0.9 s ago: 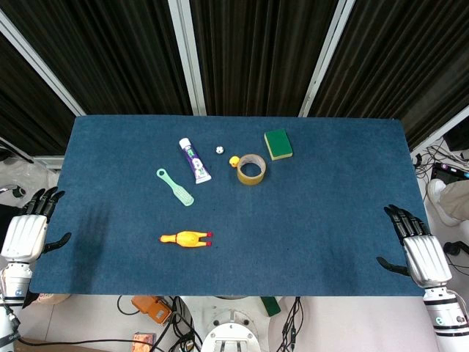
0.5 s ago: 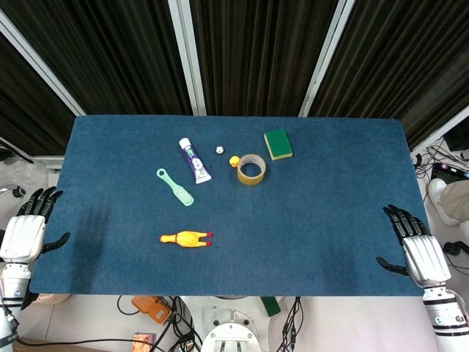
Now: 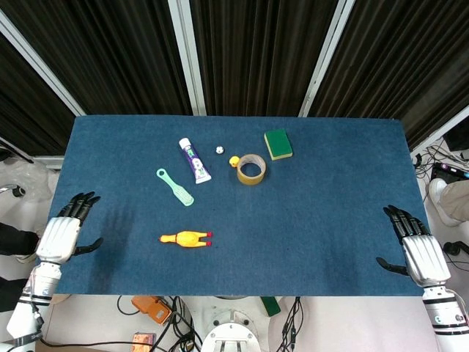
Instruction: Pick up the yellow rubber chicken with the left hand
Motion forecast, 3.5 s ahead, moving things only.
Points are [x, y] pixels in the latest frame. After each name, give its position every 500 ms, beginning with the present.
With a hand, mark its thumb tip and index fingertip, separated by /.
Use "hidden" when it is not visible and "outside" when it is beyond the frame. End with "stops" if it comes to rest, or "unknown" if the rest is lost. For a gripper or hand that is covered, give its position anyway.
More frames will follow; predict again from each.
yellow rubber chicken: [187, 239] [187, 239] [187, 239] [187, 239] [186, 241] [182, 239] [171, 223] [161, 205]
left robot hand: [102, 239]/[100, 197] [147, 244]/[152, 205] [164, 252]/[171, 214] [180, 254]/[190, 221] [185, 252]/[193, 228] [181, 248]/[186, 229] [171, 231]/[174, 213] [162, 213]/[164, 195]

